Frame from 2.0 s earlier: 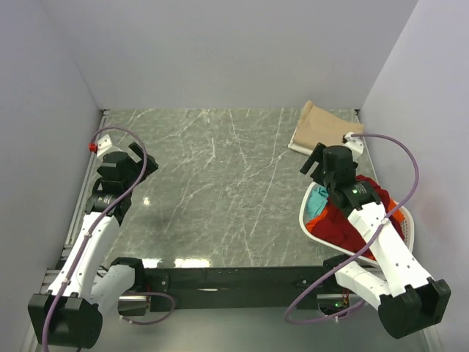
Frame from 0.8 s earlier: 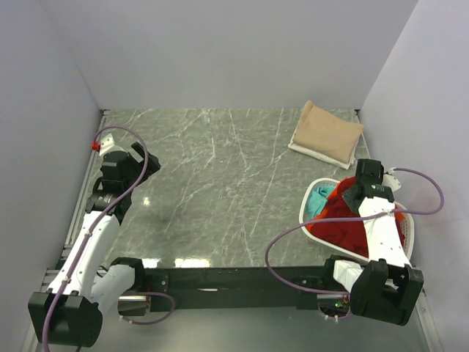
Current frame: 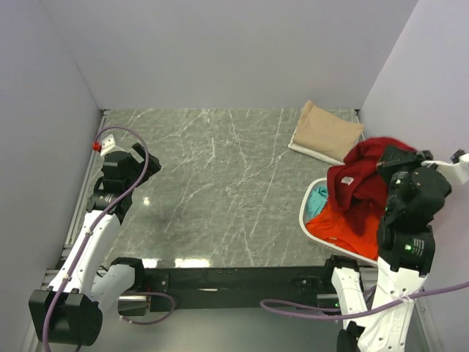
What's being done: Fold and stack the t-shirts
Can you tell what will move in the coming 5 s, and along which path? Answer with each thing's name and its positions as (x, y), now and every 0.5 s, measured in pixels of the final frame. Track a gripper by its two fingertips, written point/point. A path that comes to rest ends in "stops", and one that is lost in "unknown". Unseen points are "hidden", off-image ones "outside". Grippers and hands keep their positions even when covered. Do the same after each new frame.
dark red t-shirt: (364, 182) (332, 114) (230, 156) (224, 158) (224, 158) (224, 158) (224, 158) (224, 158) (224, 158) (222, 155) (221, 136)
robot's left gripper: (137, 173)/(156, 159) (137, 173)/(156, 160) (132, 176)/(152, 163) (170, 187)/(191, 180) (194, 173)/(208, 170) (208, 177)/(216, 176) (204, 178)/(213, 177) (210, 177)/(210, 177) (206, 171)/(206, 171) (189, 150)/(189, 150) (160, 107)/(160, 107)
robot's right gripper: (390, 144)/(390, 144) (331, 71)/(331, 71) (238, 110)/(253, 115) (247, 175)/(259, 179) (242, 180)/(252, 184) (241, 187)/(250, 191) (238, 190)/(248, 193) (229, 197)/(239, 199) (230, 202)/(234, 202) (237, 184)/(237, 184) (247, 119)/(247, 119)

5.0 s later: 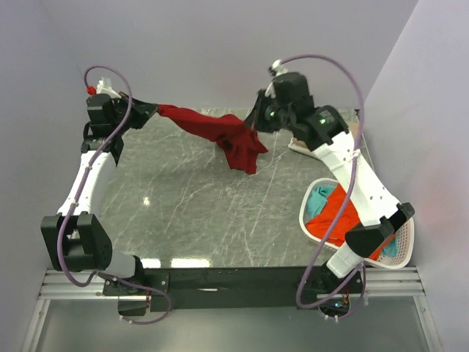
dark red t-shirt: (221, 134) (201, 157) (203, 158) (203, 158) (203, 158) (203, 158) (204, 154) (207, 147) (207, 139) (214, 135) (223, 148)
robot's left gripper: (158, 107)/(158, 107) (142, 140)/(154, 125) (151, 169)/(165, 156) (155, 191)/(170, 181) (152, 204)/(165, 194) (155, 205)/(165, 197) (162, 199)/(162, 199) (121, 150)/(121, 150) (81, 115)/(81, 115) (43, 73)/(43, 73) (70, 100)/(70, 100)
robot's right gripper: (244, 123)/(244, 123) (194, 186)/(206, 184) (241, 162)/(251, 164) (244, 170)/(253, 171) (245, 162)/(248, 162) (247, 162)/(247, 162) (245, 162)/(245, 162) (265, 139)/(265, 139) (301, 97)/(301, 97) (352, 73)/(352, 73) (320, 23)/(320, 23)

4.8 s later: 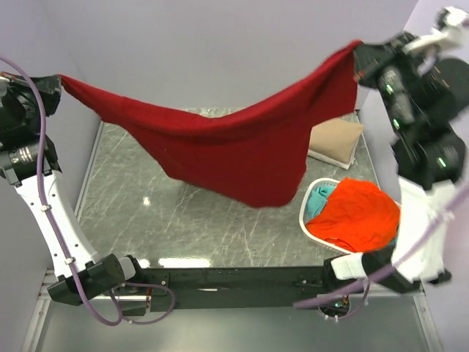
dark red t-shirt: (232, 139) (206, 168) (197, 177) (196, 177) (196, 177) (195, 176) (206, 153) (221, 148) (206, 172) (199, 182) (199, 182)
robot's left gripper: (56, 76)/(56, 76) (90, 138)/(90, 138) (96, 151)/(96, 151) (97, 152)/(97, 152) (97, 153)/(97, 153) (97, 153)/(97, 153) (80, 125)/(80, 125) (65, 104)/(65, 104) (99, 150)/(99, 150) (102, 157)/(102, 157) (104, 161)/(104, 161)
robot's right gripper: (353, 42)/(353, 42) (272, 65)/(284, 70) (239, 152)/(257, 152) (261, 184)/(280, 186) (274, 191)/(291, 194) (280, 195)/(280, 195) (293, 127)/(293, 127) (332, 86)/(332, 86) (274, 102)/(291, 105) (241, 179)/(253, 179) (230, 201)/(242, 201)

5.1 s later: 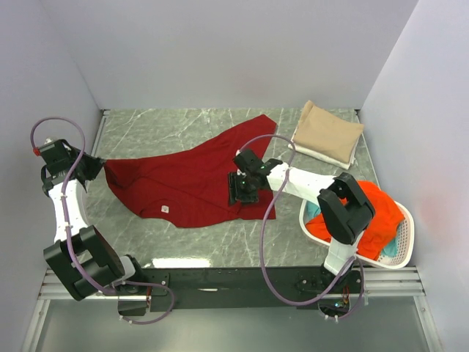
dark red t-shirt: (199, 182) (199, 182) (199, 182) (199, 181) (199, 159) (192, 117) (218, 140) (192, 121) (165, 92) (172, 139) (173, 160)
robot's left gripper: (104, 161)/(104, 161) (104, 161)/(104, 161) (104, 161)/(104, 161) (111, 158)/(111, 158) (108, 94)/(108, 94) (53, 33)/(53, 33) (33, 8)/(33, 8) (81, 39)/(81, 39) (17, 4)/(17, 4) outside (127, 96)/(135, 80)
robot's right gripper: (229, 205)/(241, 205) (231, 212)/(242, 211) (236, 212)/(236, 212) (242, 172)/(242, 172) (267, 86)/(267, 86) (318, 50)/(318, 50) (352, 35)/(352, 35) (287, 65)/(287, 65) (309, 58)/(309, 58) (336, 50)/(336, 50) (254, 84)/(265, 87)

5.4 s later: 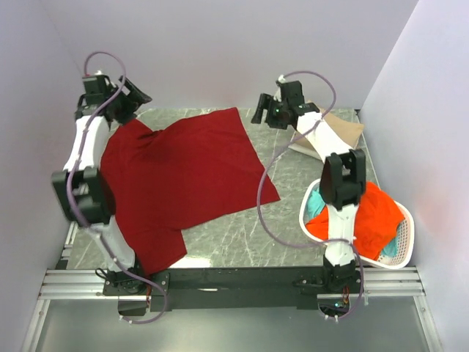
dark red t-shirt: (174, 178) (174, 178) (174, 178) (179, 171) (187, 166) (193, 162) (193, 162) (193, 160) stops
robot's left gripper: (137, 115)/(150, 100) (130, 173)/(146, 156) (127, 190)/(143, 174) (134, 169)/(151, 156) (152, 150)/(169, 140) (146, 143)/(166, 132) (134, 173)/(150, 158) (135, 167)/(150, 152) (133, 160)/(149, 146) (105, 191)/(122, 177) (117, 210)/(125, 203)
robot's right gripper: (251, 122)/(267, 125) (223, 157)/(238, 156) (229, 171)/(244, 171) (240, 173)/(255, 175) (255, 170)/(270, 175) (257, 171)/(273, 175) (241, 174)/(256, 176) (240, 178)/(255, 181) (235, 167)/(249, 170) (242, 156)/(256, 160) (248, 167)/(263, 171)

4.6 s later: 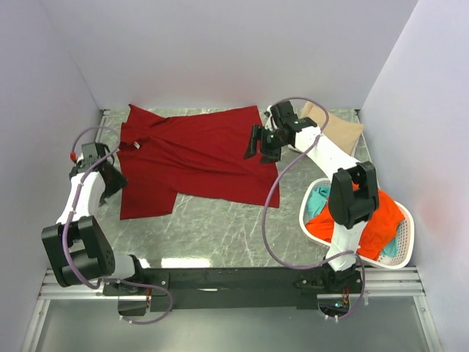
dark red t-shirt: (191, 158) (191, 158) (191, 158) (191, 158) (191, 159) (191, 160) (190, 161) (189, 163) (187, 168) (188, 171) (188, 167)
robot's left gripper: (107, 201)/(121, 189) (117, 211)/(126, 204) (120, 215)/(128, 209) (125, 211)/(125, 211) (120, 197)/(120, 197) (116, 193)/(116, 193) (115, 196)/(115, 196) (117, 197)/(117, 197) (111, 212)/(111, 212) (112, 209)/(112, 209) (114, 184)/(114, 184)
robot's right gripper: (244, 158)/(259, 162) (249, 167)/(263, 171) (253, 167)/(268, 171) (261, 172)/(276, 176) (266, 186)/(280, 188) (273, 200)/(285, 201) (273, 207)/(282, 207) (277, 205)/(277, 205) (277, 212)/(277, 212) (279, 214)/(279, 214) (270, 190)/(270, 190)

